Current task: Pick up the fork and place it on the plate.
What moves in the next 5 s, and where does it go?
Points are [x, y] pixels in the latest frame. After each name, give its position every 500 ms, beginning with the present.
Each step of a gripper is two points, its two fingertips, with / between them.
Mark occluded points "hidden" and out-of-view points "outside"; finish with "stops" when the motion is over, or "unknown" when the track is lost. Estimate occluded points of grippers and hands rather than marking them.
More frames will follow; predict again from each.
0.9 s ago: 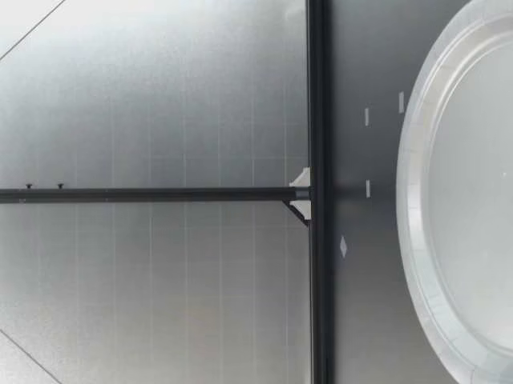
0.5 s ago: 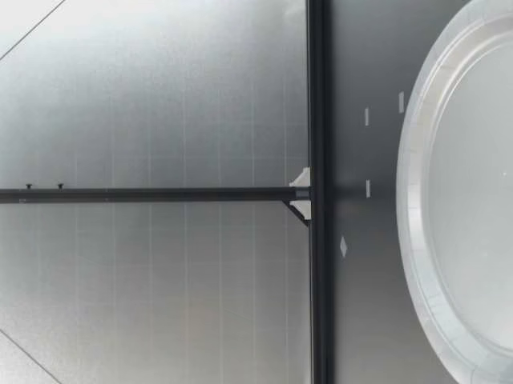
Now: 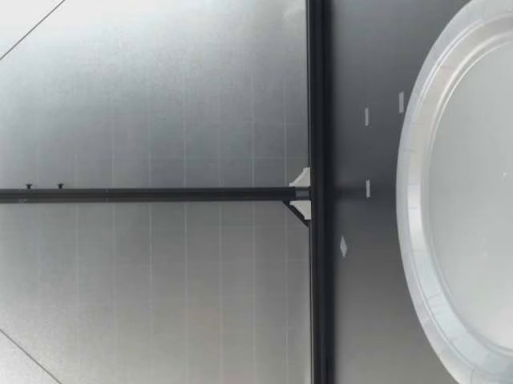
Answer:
white plastic fork: hidden hidden hidden hidden hidden hidden hidden hidden [32, 150] [25, 228] [19, 307]

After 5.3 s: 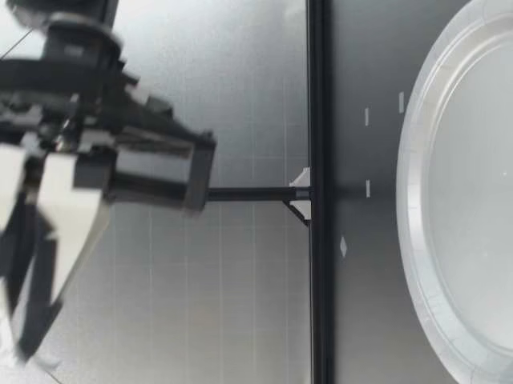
white plastic fork: [14, 354] [43, 360] [71, 366] [86, 371] [79, 376] [74, 379] [217, 374] [280, 366] [396, 362] [494, 365] [488, 369]
black and white gripper: [8, 352]/[24, 357] [39, 364]/[60, 367] [71, 377]/[96, 378] [73, 382]/[118, 382] [33, 382]/[122, 382] [0, 352]/[109, 355] [0, 249]/[86, 257] [8, 226]/[98, 234] [21, 231]/[109, 238] [32, 234]/[119, 241] [36, 236]/[123, 242]

